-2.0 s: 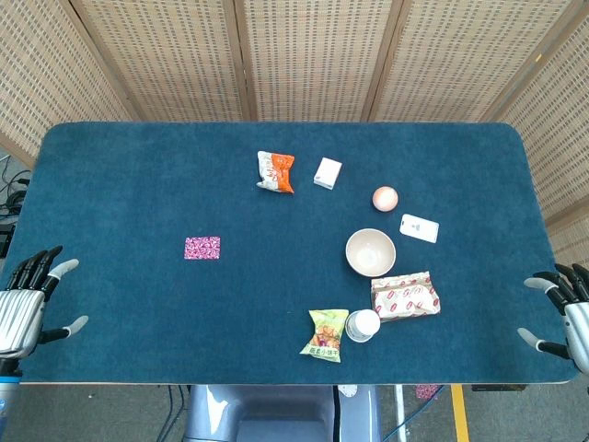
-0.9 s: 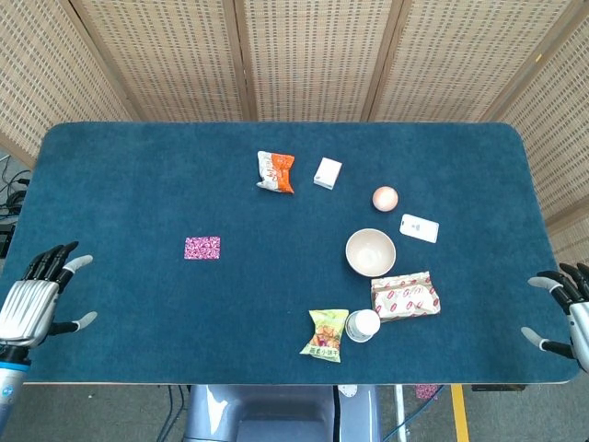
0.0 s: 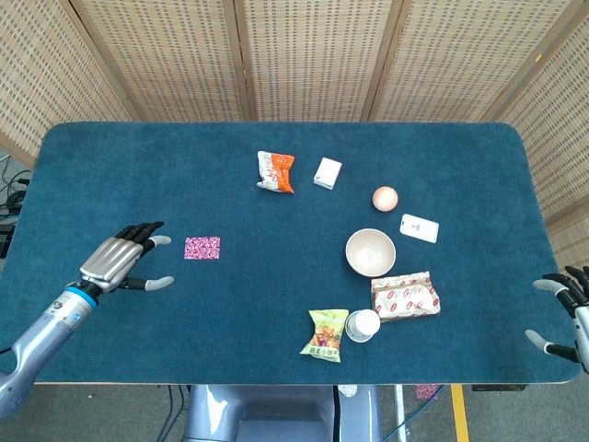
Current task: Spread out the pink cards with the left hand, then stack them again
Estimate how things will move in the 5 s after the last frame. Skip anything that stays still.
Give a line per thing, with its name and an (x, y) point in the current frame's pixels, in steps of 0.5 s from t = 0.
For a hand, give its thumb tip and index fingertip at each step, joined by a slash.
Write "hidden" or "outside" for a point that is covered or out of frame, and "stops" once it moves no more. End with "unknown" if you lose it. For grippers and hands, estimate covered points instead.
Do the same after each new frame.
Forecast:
pink patterned card: (202, 248) (202, 248) (202, 248) (202, 248) (202, 248) (207, 254) (209, 265) (211, 274) (211, 274) (212, 276) (217, 289)
left robot hand: (172, 279)/(169, 240) (199, 276)/(199, 234) (206, 279)/(205, 239) (215, 280)/(212, 242) (224, 283)/(221, 247) (227, 292)/(226, 255) (227, 306)/(228, 266) (227, 322)/(231, 281) (227, 321)/(231, 279) (228, 319)/(231, 277) (229, 335)/(235, 293)
right robot hand: (526, 331)/(535, 284) (529, 332)/(537, 285) (534, 334)/(542, 287) (539, 336)/(548, 289) (544, 339)/(555, 291) (547, 339)/(558, 292) stops

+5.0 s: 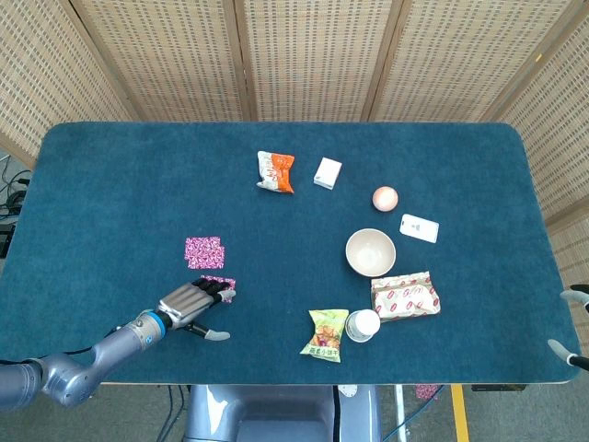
pink patterned card: (206, 257) (206, 257) (206, 257) (205, 258) (202, 261) (193, 269) (184, 274) stops
left robot hand: (229, 335)/(235, 293) (226, 331)/(233, 286) (222, 305)/(224, 263) (225, 305)/(226, 264) (223, 308)/(223, 268) (212, 317)/(214, 275) (202, 324)/(204, 282) (198, 308)/(201, 254) (181, 270)/(189, 215) (181, 263)/(185, 220) (187, 263)/(192, 226)

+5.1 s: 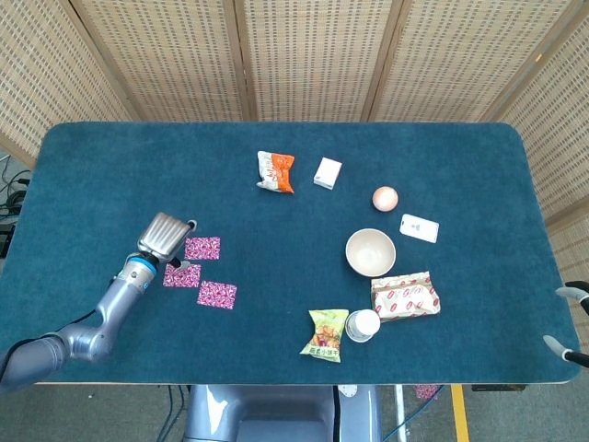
pink patterned card: (202, 248) (202, 248) (202, 248) (202, 248) (202, 248) (202, 248) (202, 248) (203, 247) (203, 246) (214, 254) (226, 276)
left robot hand: (188, 263)/(193, 227) (198, 261)/(201, 227) (203, 260)/(204, 232) (204, 260)/(204, 234) (203, 262)/(203, 235) (202, 262)/(203, 235) (202, 262)/(203, 235) (202, 260)/(204, 235) (202, 258)/(204, 233) (212, 266)/(214, 241) (222, 288)/(227, 262)
right robot hand: (545, 337)/(557, 291) (550, 339)/(563, 293) (553, 341)/(566, 294) (555, 341)/(569, 294) stops

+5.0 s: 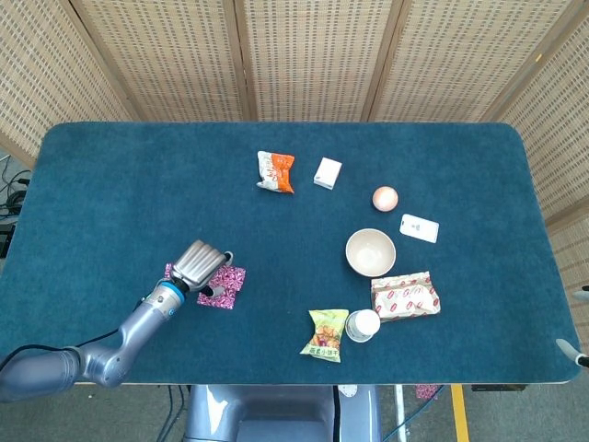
pink patterned card: (226, 277) (218, 292) stops
left robot hand: (223, 289)/(228, 263) (213, 303)/(219, 278) (212, 306)/(218, 281) (212, 308)/(218, 282) (211, 308)/(219, 279) (199, 299)/(207, 266) (183, 288)/(189, 255) (182, 291)/(189, 259) stops

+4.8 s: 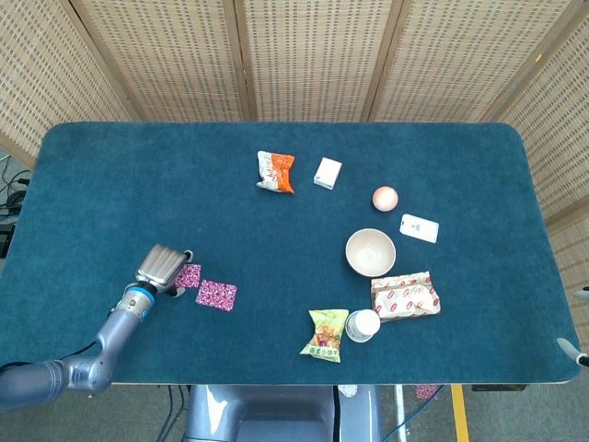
pink patterned card: (182, 275) (182, 275) (182, 275) (182, 275) (185, 274) (196, 275) (209, 286) (217, 294) stops
left robot hand: (184, 289)/(190, 261) (184, 289)/(190, 262) (184, 289)/(190, 262) (184, 288)/(190, 262) (185, 286)/(191, 262) (195, 287)/(202, 262) (205, 298)/(214, 273) (213, 305)/(222, 280) (214, 307)/(229, 274) (199, 299)/(216, 253) (156, 280)/(156, 223)

